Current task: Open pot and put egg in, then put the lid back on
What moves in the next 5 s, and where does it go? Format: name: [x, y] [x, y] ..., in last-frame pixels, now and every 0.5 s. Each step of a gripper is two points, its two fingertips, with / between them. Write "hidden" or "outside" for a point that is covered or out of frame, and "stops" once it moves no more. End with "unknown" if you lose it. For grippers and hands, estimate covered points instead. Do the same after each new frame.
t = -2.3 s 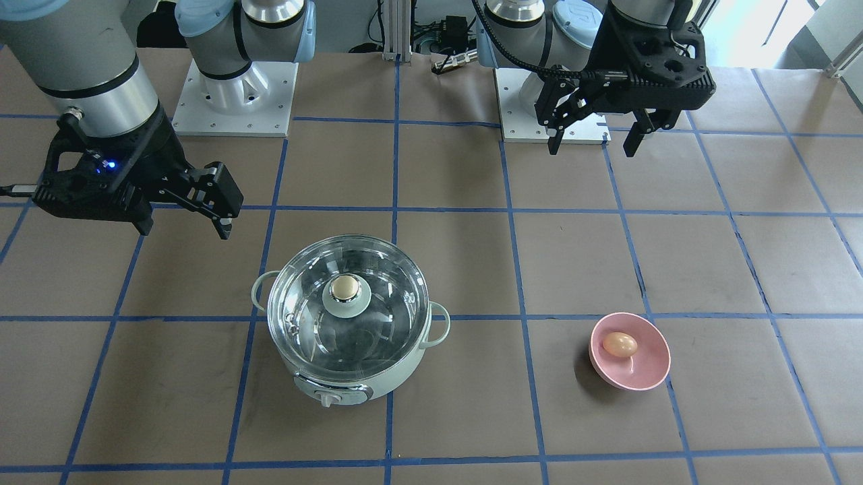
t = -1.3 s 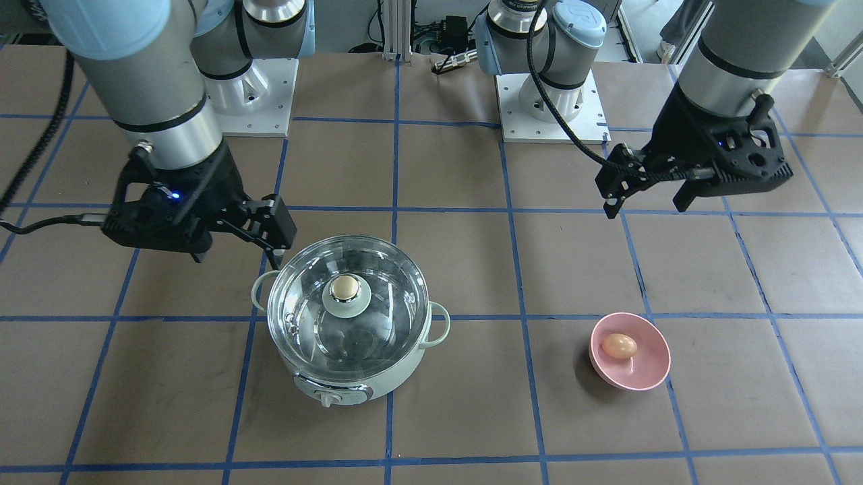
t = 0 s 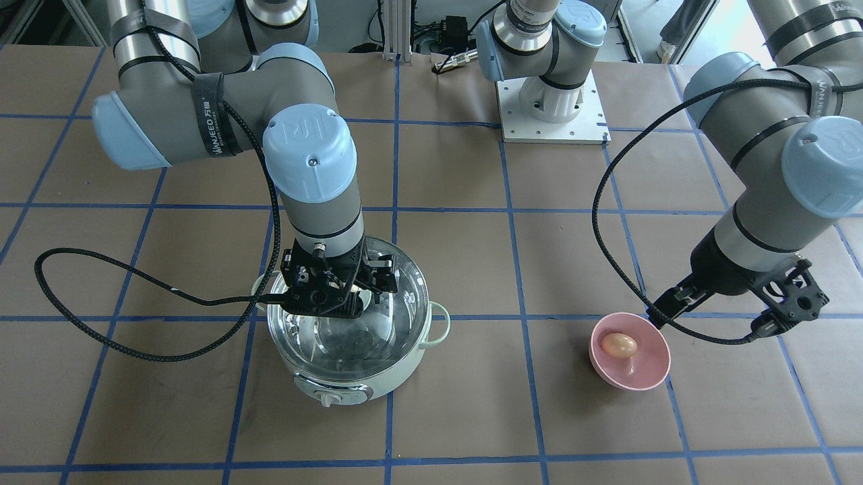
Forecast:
glass pot lid: [348, 304] [350, 305] [315, 304] [243, 300] [170, 296] [129, 297] [122, 304] [116, 311] stops
robot's left gripper: [699, 294]/[656, 323] [672, 292]/[650, 336] [656, 312]/[646, 360] [637, 313]/[636, 363] [635, 321]/[635, 370] [627, 325]/[627, 374] [623, 323]/[622, 371] [622, 324]/[621, 372] [622, 324]/[622, 373] [620, 331]/[620, 377] [619, 336]/[619, 376]
robot's right gripper: [382, 295]/[325, 293] [370, 296]/[338, 294] [372, 293]/[340, 292] [340, 291]/[306, 290] [207, 286]/[170, 288] [132, 289]/[93, 292] [127, 303]/[88, 306] [130, 310]/[93, 313] [131, 310]/[93, 314] [137, 310]/[100, 314] [138, 310]/[101, 315]

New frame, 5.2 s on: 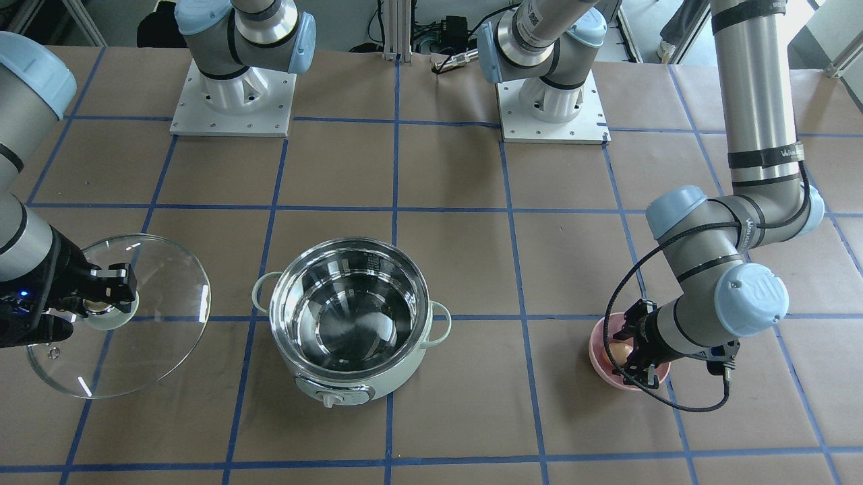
glass pot lid: [117, 315] [101, 315] [85, 314] [83, 317] [82, 319] stops
brown egg: [622, 349] [624, 348] [626, 346] [634, 330] [642, 313] [594, 299] [486, 289] [393, 288] [366, 300] [361, 306] [357, 312]
robot's left gripper: [618, 337]/[618, 375] [618, 344]/[618, 368] [620, 343]/[620, 367] [636, 339]/[637, 363] [652, 311]/[653, 337] [615, 287]/[610, 314] [482, 275]/[467, 298] [392, 273]/[370, 290] [369, 292]/[348, 309] [360, 296]/[340, 314] [359, 297]/[341, 316]
robot's right gripper: [135, 310]/[98, 315] [113, 308]/[75, 314] [104, 307]/[66, 313] [102, 312]/[64, 318] stops

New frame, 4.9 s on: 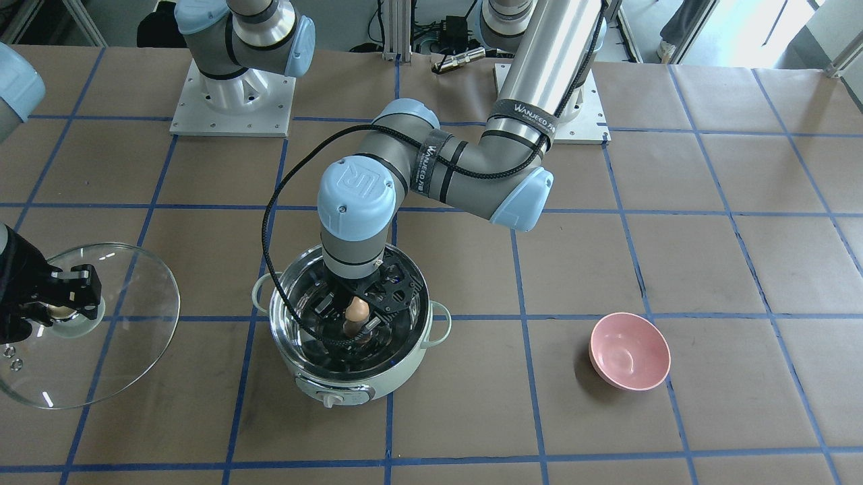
glass pot lid: [80, 325] [78, 324] [77, 323] [76, 325] [76, 327] [74, 328] [72, 326] [88, 322] [171, 307] [247, 295] [293, 297]
brown egg: [357, 311] [357, 314] [356, 317] [357, 318] [359, 317] [366, 312] [378, 301] [387, 292] stops
robot's left gripper: [359, 297]/[340, 315] [359, 298]/[341, 316] [358, 304]/[339, 322] [360, 303]/[342, 320] [361, 303]/[343, 320] [363, 300]/[341, 321] [365, 289]/[335, 317] [374, 266]/[337, 296] [455, 239]/[407, 269] [556, 210]/[494, 229] [655, 170]/[584, 174]
robot's right gripper: [101, 317]/[62, 324] [99, 316]/[60, 323] [98, 314]/[59, 322] [96, 316]/[56, 323] [95, 319]/[55, 326] [94, 321]/[55, 329] [92, 320]/[52, 328] [88, 309]/[47, 316] [160, 295]/[119, 298] [280, 278]/[242, 280] [360, 279]/[325, 281]

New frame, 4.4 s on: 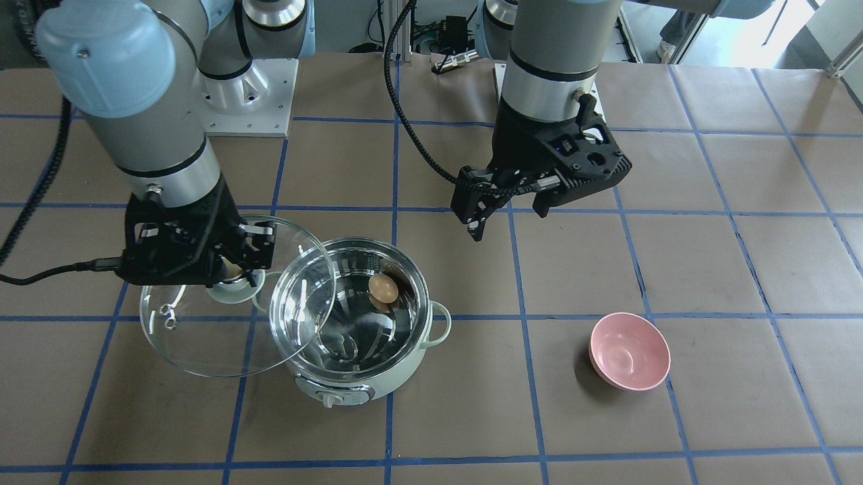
glass pot lid: [237, 295] [283, 297] [330, 298] [353, 300] stops
robot's left gripper: [534, 217]/[475, 239] [642, 179]/[572, 186] [667, 162]/[595, 160] [649, 177]/[577, 173] [632, 179]/[560, 171] [625, 181]/[554, 175] [622, 182]/[553, 181] stops
robot's right gripper: [256, 281]/[218, 283] [350, 278]/[315, 279] [374, 283]/[341, 285] [375, 285]/[343, 288] [375, 286]/[343, 289] [374, 286]/[343, 288] [370, 286]/[338, 288] [370, 286]/[338, 288] [372, 289]/[340, 292] stops

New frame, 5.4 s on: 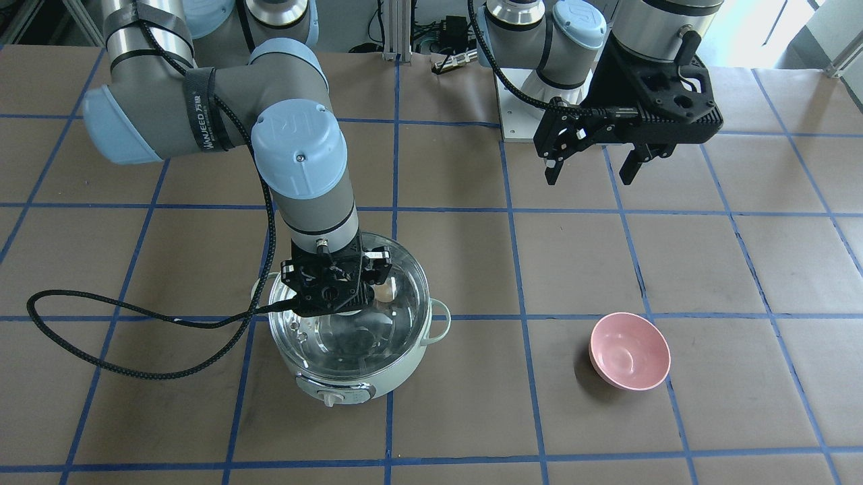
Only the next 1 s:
robot's right gripper: [369, 293]/[337, 298] [365, 287]/[307, 297] [316, 243]/[248, 248]

